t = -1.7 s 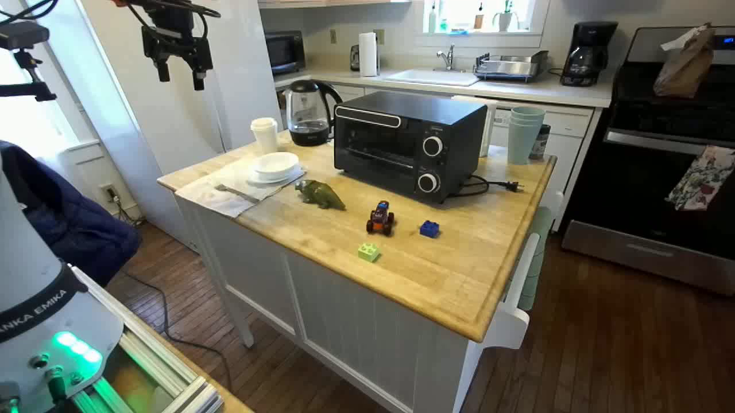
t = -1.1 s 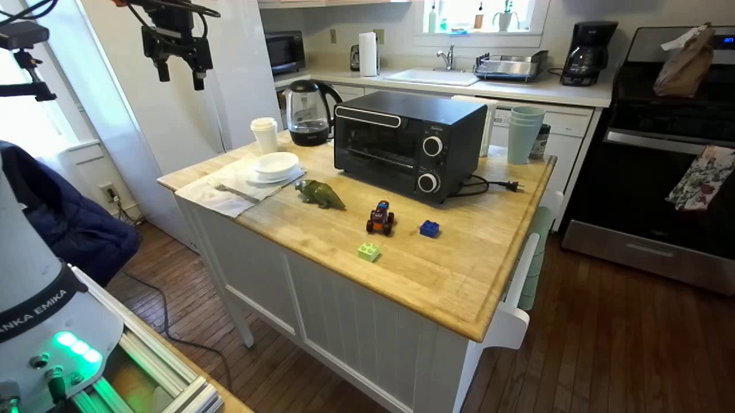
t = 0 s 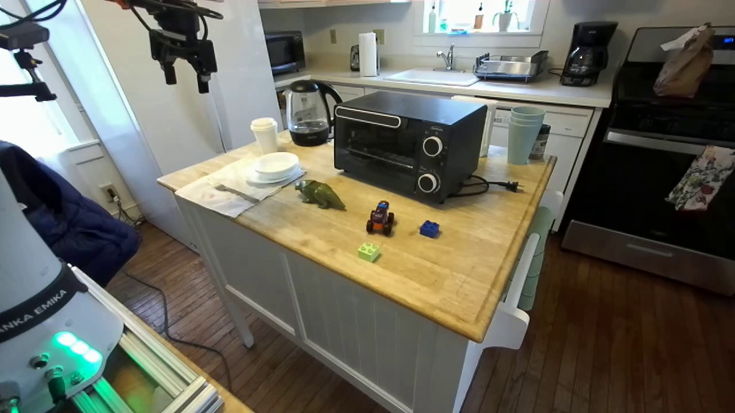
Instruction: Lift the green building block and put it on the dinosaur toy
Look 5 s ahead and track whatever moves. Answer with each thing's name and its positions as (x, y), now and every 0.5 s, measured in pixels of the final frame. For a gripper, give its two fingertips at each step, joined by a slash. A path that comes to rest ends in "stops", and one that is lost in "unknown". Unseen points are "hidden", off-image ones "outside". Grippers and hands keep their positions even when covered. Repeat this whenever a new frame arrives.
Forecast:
gripper: (204, 92)/(175, 84) (224, 104)/(205, 98) (234, 130)/(227, 120) (236, 134)/(230, 124) (254, 145)/(256, 133) (274, 181)/(287, 167) (304, 208)/(317, 189) (311, 218)/(324, 197) (310, 229)/(327, 208) (328, 241)/(347, 218) (342, 250)/(364, 227)

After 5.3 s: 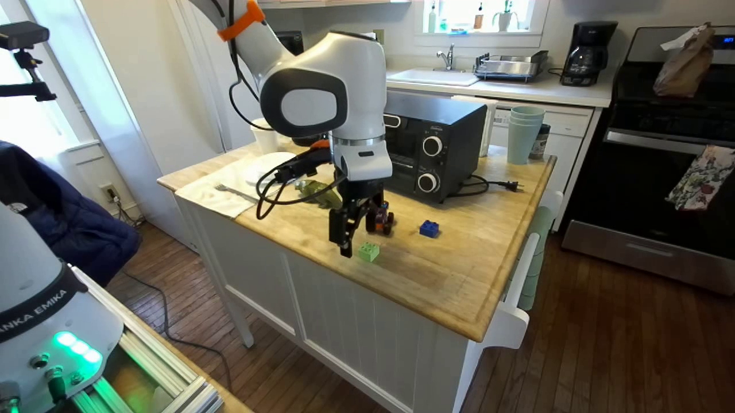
light green building block: (369, 251) (369, 251) (369, 251) (369, 251) (369, 251) (369, 251) (371, 249) (374, 244) (371, 232) (356, 217) (341, 202)
gripper: (348, 254)/(370, 231) (352, 259)/(374, 236) (353, 260)/(376, 237) (354, 258)/(377, 236) (358, 259)/(377, 240) (361, 259)/(377, 243) (367, 255)/(376, 246) (370, 248)/(379, 240) (367, 237)/(376, 229) (348, 211)/(357, 203) (331, 201)/(341, 193)

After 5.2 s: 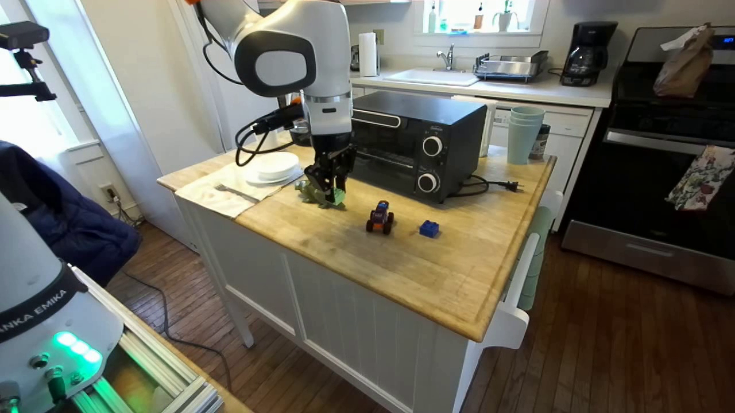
light green building block: (335, 196) (332, 194) (327, 189) (323, 184) (318, 179) stops
gripper: (332, 200)/(341, 193) (332, 200)/(341, 193) (324, 194)/(333, 187) (312, 185)/(320, 178) stops

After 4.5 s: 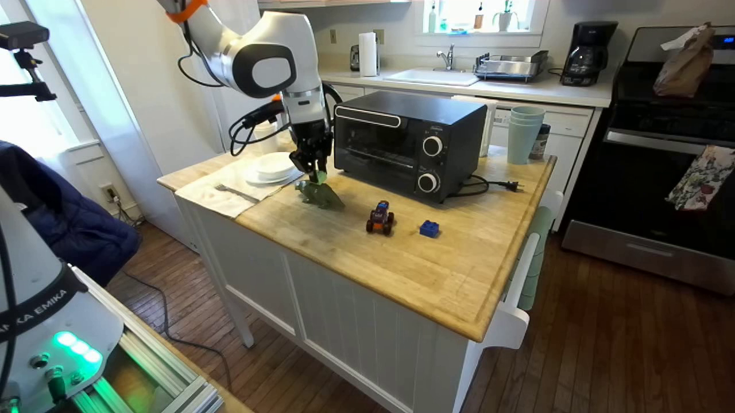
gripper: (315, 181)/(323, 174) (315, 182)/(323, 175) (315, 182)/(322, 176) (314, 183)/(322, 176) (313, 183)/(321, 177) (313, 185)/(321, 179) (310, 188)/(323, 177) (306, 187)/(327, 171) (308, 186)/(329, 170) (311, 181)/(329, 164) (314, 172)/(327, 153)

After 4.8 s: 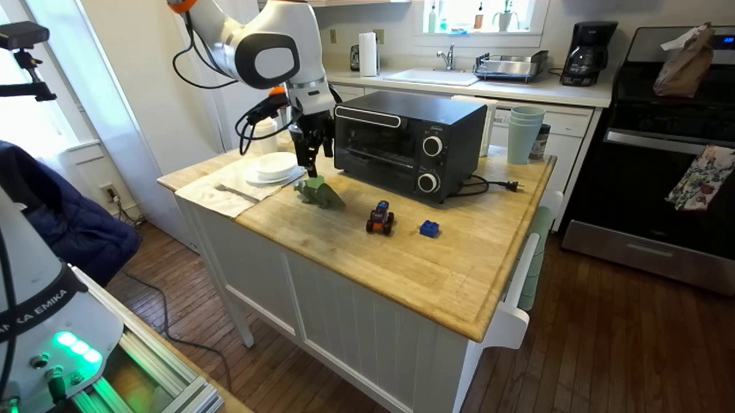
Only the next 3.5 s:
gripper: (314, 176)/(329, 158) (313, 167)/(323, 148) (313, 159)/(318, 140) (310, 156)/(312, 137) (308, 153)/(306, 135) (310, 144)/(304, 127) (309, 134)/(300, 118) (309, 129)/(295, 116)

